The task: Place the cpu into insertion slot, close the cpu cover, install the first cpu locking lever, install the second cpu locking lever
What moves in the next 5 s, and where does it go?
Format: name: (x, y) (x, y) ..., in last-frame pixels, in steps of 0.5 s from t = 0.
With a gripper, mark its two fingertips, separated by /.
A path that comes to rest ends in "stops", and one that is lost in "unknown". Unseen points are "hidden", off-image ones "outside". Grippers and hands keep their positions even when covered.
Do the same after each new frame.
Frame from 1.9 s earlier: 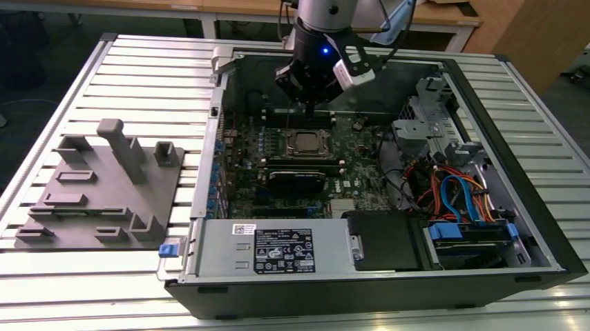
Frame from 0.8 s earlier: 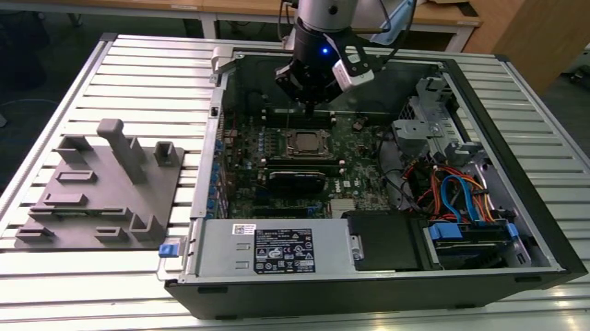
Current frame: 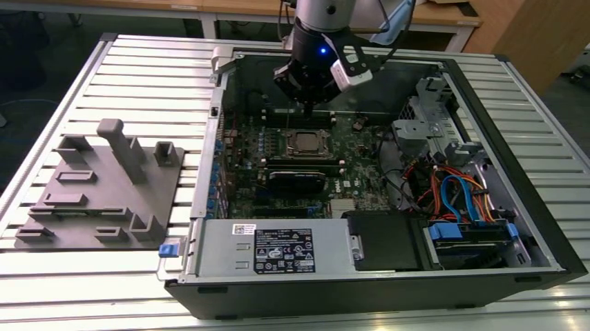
gripper: (306, 123)/(306, 123) (301, 123)/(300, 123) (298, 123)/(298, 123) (297, 123)/(297, 123) (296, 123)/(296, 123) (296, 123)/(296, 123) (295, 123)/(295, 123) (292, 123)/(291, 123) (287, 123)/(286, 123) stops

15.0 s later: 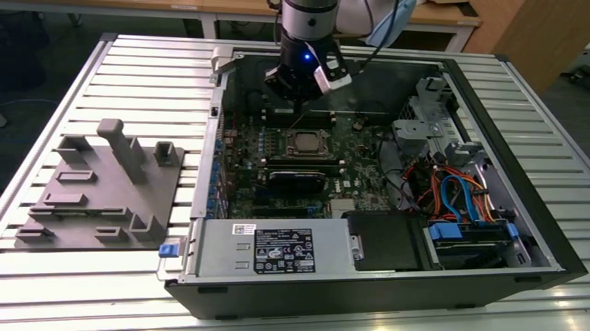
gripper: (296, 119)/(296, 119) (297, 119)/(297, 119) (298, 119)/(298, 119) (299, 119)/(299, 119) (300, 120)/(300, 120) (303, 121)/(303, 121) (305, 122)/(305, 122) stops

